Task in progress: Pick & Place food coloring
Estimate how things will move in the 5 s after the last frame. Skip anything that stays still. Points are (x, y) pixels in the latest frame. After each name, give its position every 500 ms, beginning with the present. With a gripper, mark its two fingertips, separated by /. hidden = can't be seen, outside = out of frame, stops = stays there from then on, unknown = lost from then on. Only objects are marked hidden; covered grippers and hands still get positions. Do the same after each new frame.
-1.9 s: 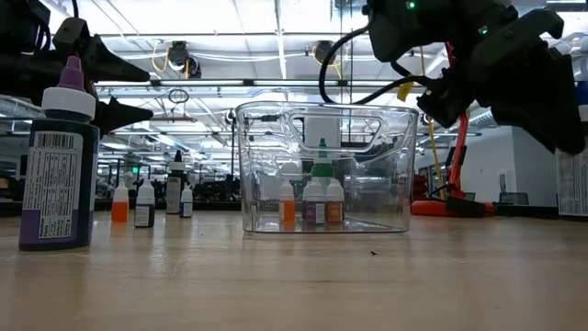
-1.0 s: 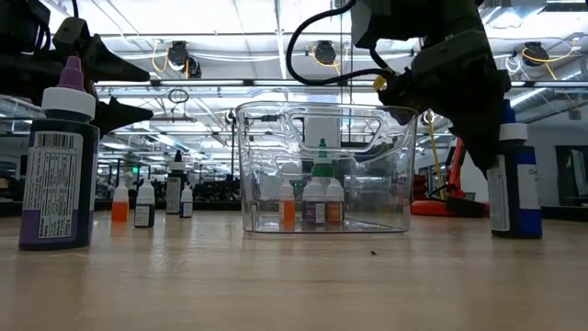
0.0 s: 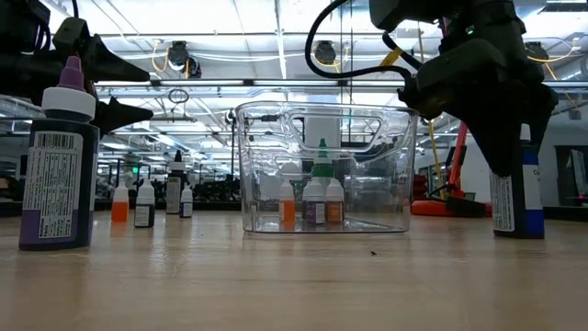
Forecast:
large blue food coloring bottle: (516, 177) (501, 175) hidden (312, 48) (341, 88) (375, 138) (390, 161) (362, 167) (381, 171) stops
clear plastic bin: (326, 168) (326, 168) (326, 168) (326, 168) (326, 168) (331, 167) (342, 165) stops
robot's right gripper: (499, 177)/(518, 178) (484, 178)/(491, 176) (391, 47)/(397, 51) outside (363, 112)/(365, 118) (387, 152)/(387, 155) (382, 170)/(382, 172) (363, 171)/(365, 172) (362, 170)/(370, 171) (366, 101)/(376, 114) outside

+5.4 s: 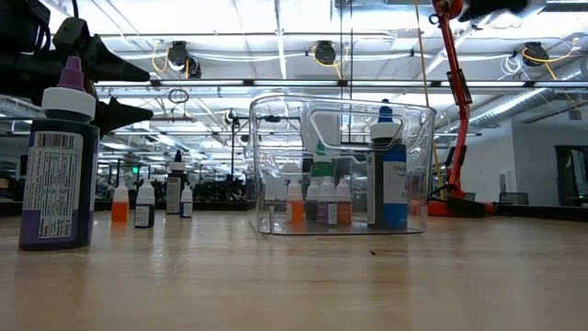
robot's left gripper: (157, 114)/(154, 78) (157, 114)/(154, 77) (157, 114)/(154, 77) (157, 114)/(154, 78) (157, 114)/(154, 77) (157, 112)/(158, 77) (148, 150)/(167, 122) (170, 165)/(185, 156) (187, 196)/(182, 199) (199, 203)/(186, 213) (203, 201)/(192, 212)
robot's right gripper: (459, 2)/(457, 20) (465, 56)/(450, 75) (473, 46)/(454, 63) (473, 87)/(456, 99) stops

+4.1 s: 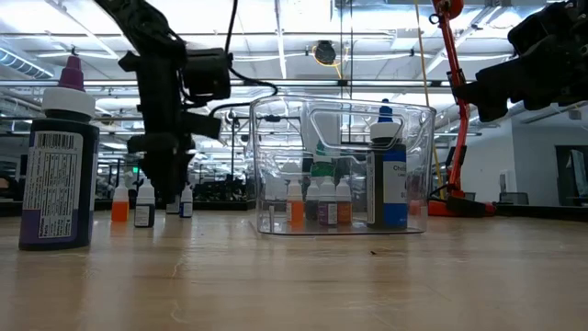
small dark blue dropper bottle: (187, 202) (187, 202) (187, 202) (186, 202) (186, 202) (191, 179) (233, 109) (256, 132) (279, 155) (291, 175) (285, 188)
robot's left gripper: (189, 198)/(179, 206) (205, 201)/(193, 211) (200, 203)/(188, 212) (199, 205)/(189, 211) (197, 206)/(193, 209) (188, 185)/(186, 186) (243, 103)/(242, 103) (290, 132)/(286, 132) (310, 152)/(307, 151) (300, 186)/(297, 186) (300, 195)/(297, 196)

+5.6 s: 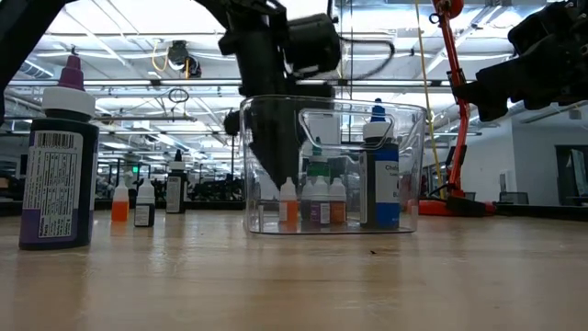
small orange dropper bottle: (120, 202) (120, 202) (120, 202) (120, 202) (120, 202) (120, 202) (120, 202) (120, 202) (120, 202) (135, 189) (182, 162)
robot's left gripper: (300, 185)/(292, 188) (294, 106)/(290, 104) (149, 141)/(147, 141) (127, 185)/(126, 192) (120, 206)/(120, 213) (126, 205)/(124, 213) (130, 206)/(128, 211) (129, 207)/(128, 211) (129, 207)/(128, 210) (135, 206)/(133, 208) (208, 125)/(206, 125)

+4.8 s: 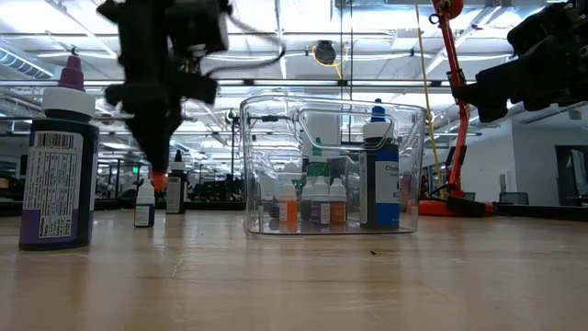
small orange dropper bottle: (158, 171) (219, 149) (270, 138) (275, 173) (268, 186) (268, 195) (268, 201) stops
robot's left gripper: (171, 173)/(169, 174) (249, 88)/(248, 88) (286, 139)/(283, 138) (283, 178)/(281, 178) (277, 185)/(274, 185) (278, 186)/(272, 185) (264, 131)/(259, 125) (143, 142)/(150, 134) (94, 182)/(100, 180) (86, 207)/(85, 211) (98, 207)/(97, 209)

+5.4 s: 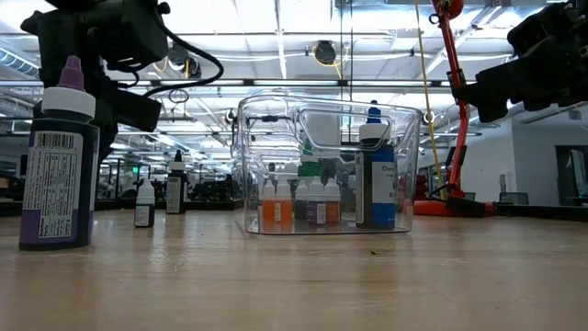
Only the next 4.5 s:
small red dropper bottle: hidden hidden hidden (95, 202) (94, 202) (93, 202) (94, 199) (117, 157) hidden (293, 117)
robot's left gripper: (97, 207)/(96, 208) (95, 208)/(94, 209) (92, 217)/(92, 218) (90, 218)/(87, 219) (102, 215)/(88, 219) (106, 216)/(94, 217) (105, 216)/(96, 217) (127, 179)/(122, 178) outside (295, 75)/(293, 74)

